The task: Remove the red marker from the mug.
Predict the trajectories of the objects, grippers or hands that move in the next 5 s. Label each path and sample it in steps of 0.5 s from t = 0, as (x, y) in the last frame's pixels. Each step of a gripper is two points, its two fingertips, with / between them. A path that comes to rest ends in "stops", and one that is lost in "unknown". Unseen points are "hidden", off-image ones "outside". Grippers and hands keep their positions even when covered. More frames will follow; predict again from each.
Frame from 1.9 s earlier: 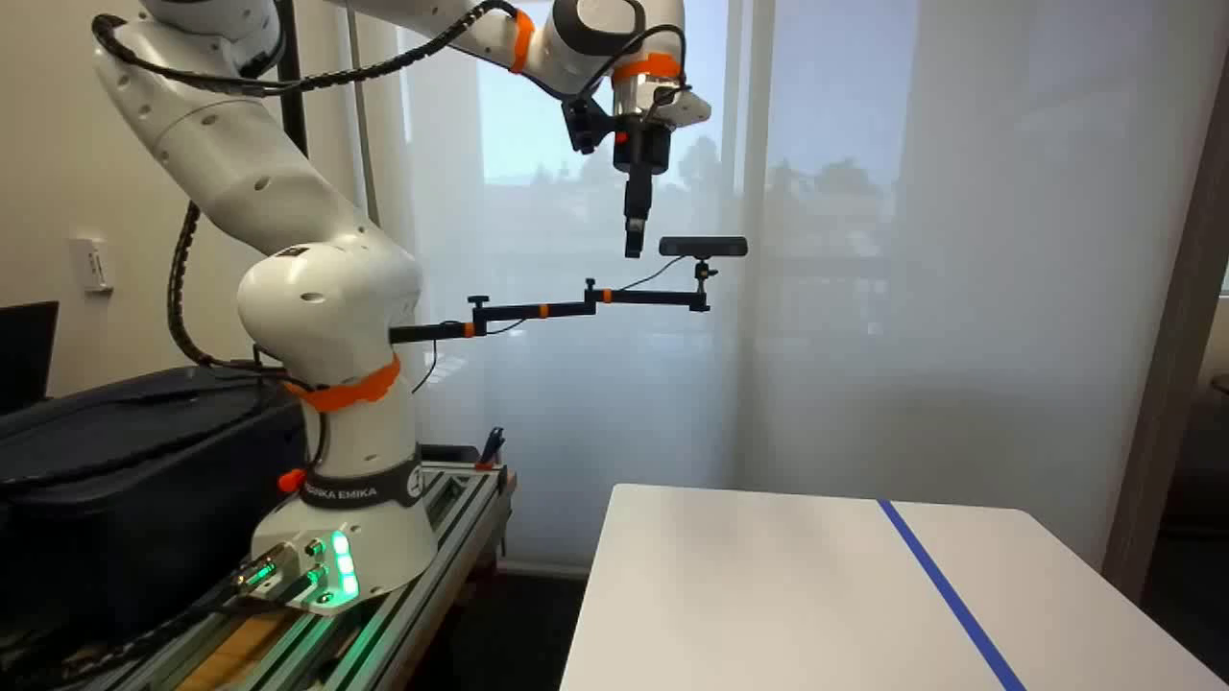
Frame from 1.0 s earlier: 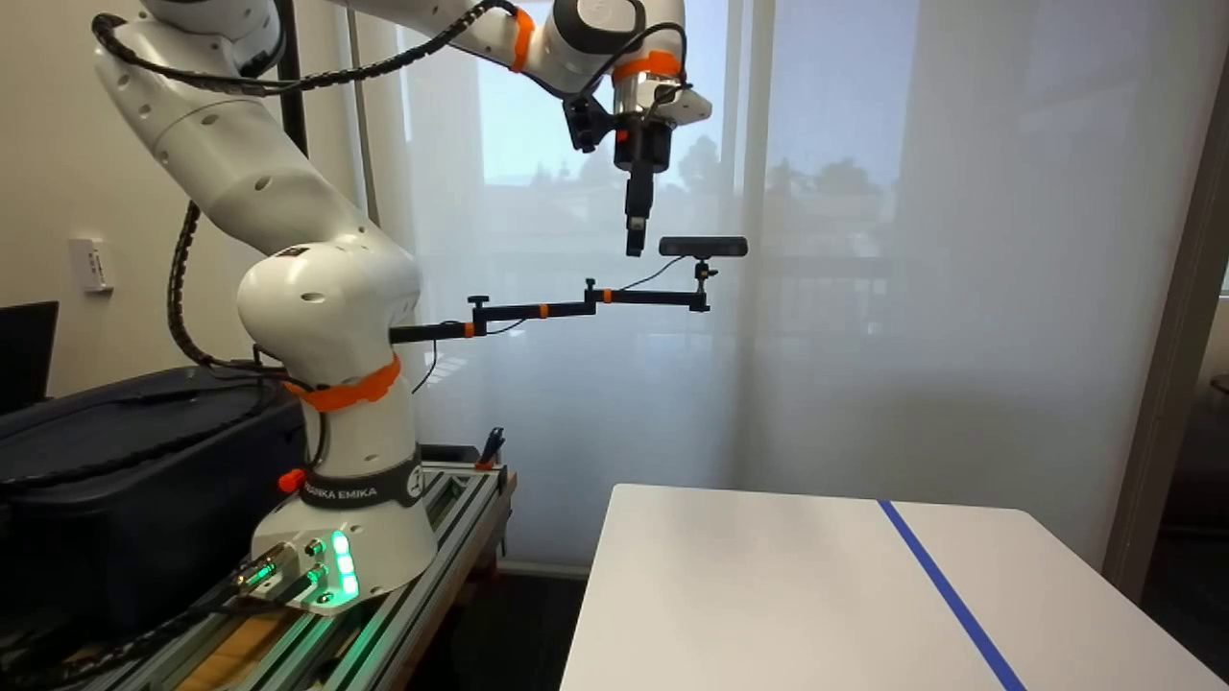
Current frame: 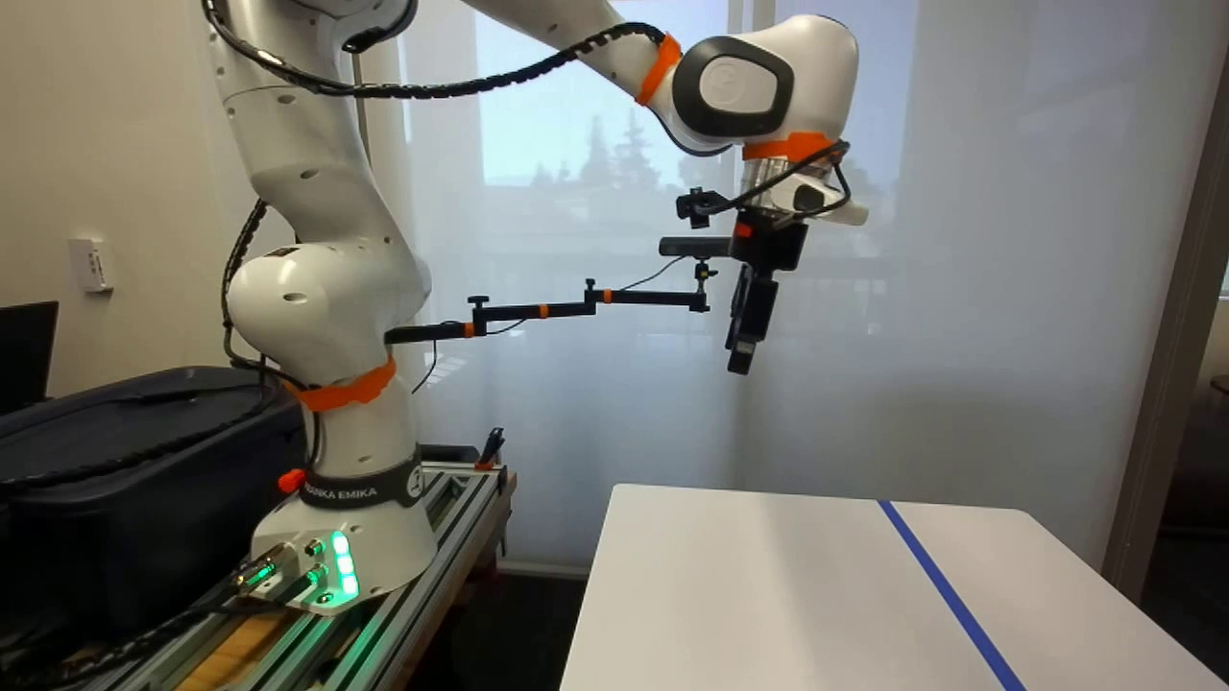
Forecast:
gripper: (737, 372)/(732, 352) (846, 446)/(824, 420) (1016, 578)/(954, 531) outside/(1122, 656) outside/(1114, 633) outside/(1103, 628) outside/(1134, 623) (1148, 682)/(1093, 612) outside/(1076, 636) outside/(1061, 648) outside/(1081, 678)

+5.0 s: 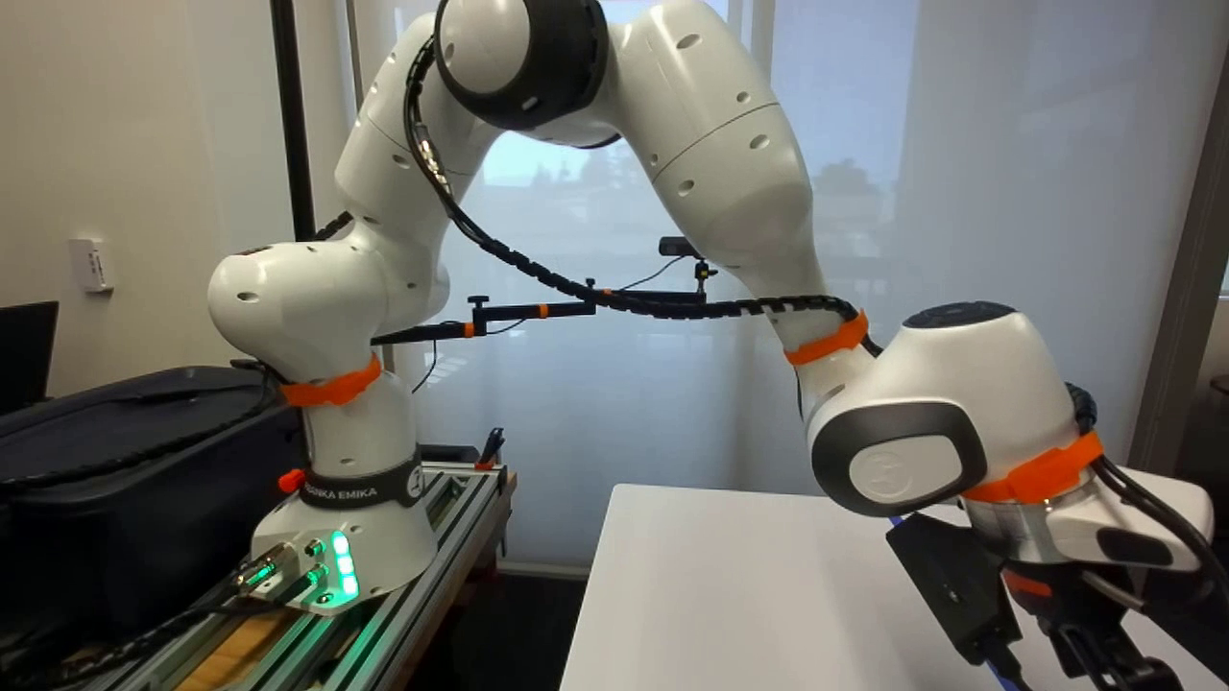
red marker: hidden hidden hidden hidden hidden hidden hidden (1110, 653) (1046, 612) (987, 609) (953, 645)
gripper: outside/(1081, 678) outside outside outside outside outside outside (1162, 677)/(1139, 660) (1084, 579)/(1065, 567) (991, 601)/(977, 590) (943, 657)/(930, 644)

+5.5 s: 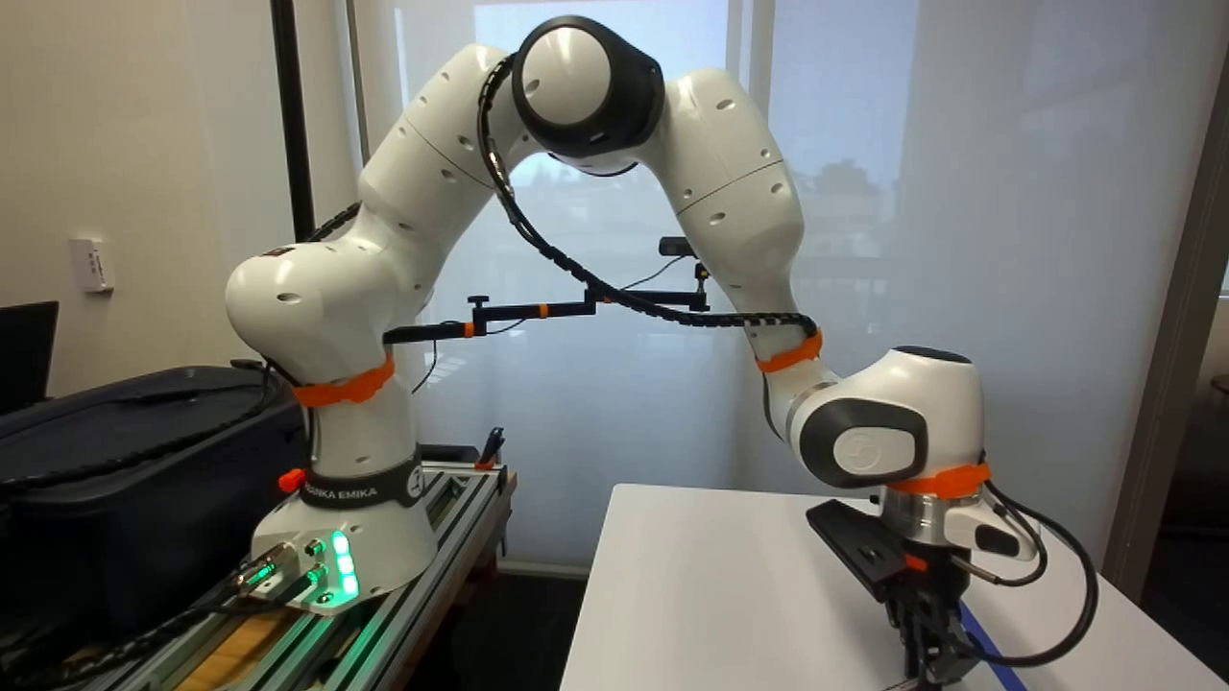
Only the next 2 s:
gripper: outside/(917, 681) outside/(914, 652) (979, 592)/(919, 548) (920, 496)/(881, 469) (908, 494)/(873, 468)

